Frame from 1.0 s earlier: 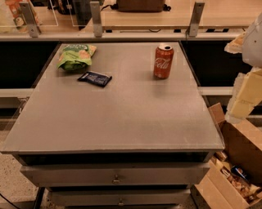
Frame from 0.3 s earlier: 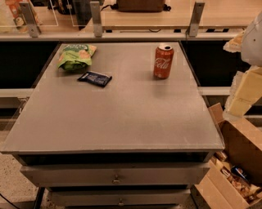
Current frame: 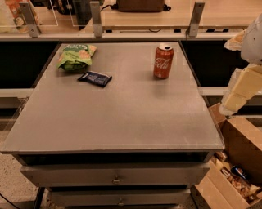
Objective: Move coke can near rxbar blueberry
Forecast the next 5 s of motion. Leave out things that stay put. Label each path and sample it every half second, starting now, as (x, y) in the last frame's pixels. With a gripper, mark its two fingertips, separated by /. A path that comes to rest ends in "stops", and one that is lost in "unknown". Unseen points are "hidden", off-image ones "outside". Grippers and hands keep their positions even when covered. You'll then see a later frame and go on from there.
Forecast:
red coke can: (163, 62) (163, 62) (163, 62) (163, 62) (163, 62) (163, 62) (163, 62) (163, 62) (162, 62) (160, 62) (153, 61)
white gripper with yellow fingers: (223, 111)/(225, 46) (213, 98)/(225, 42) (199, 86)/(214, 39) (186, 78)/(204, 40) (176, 77)/(194, 43) (166, 76)/(185, 47) (158, 75)/(177, 49) (152, 73)/(169, 48) (146, 68)/(160, 48) (145, 66)/(155, 50) (139, 64)/(148, 50)

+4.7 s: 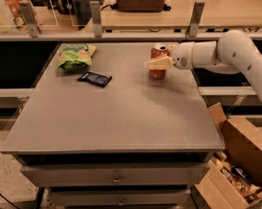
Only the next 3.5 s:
red coke can: (159, 62) (150, 60) (141, 59) (132, 60) (123, 64) (117, 67) (114, 64) (116, 68)
white gripper with yellow fingers: (145, 65)/(154, 51) (137, 63)/(145, 50) (129, 62)/(137, 49) (120, 62)/(128, 49) (111, 67)/(119, 52) (105, 70)/(112, 54) (102, 68)/(110, 52) (105, 75)/(116, 46)

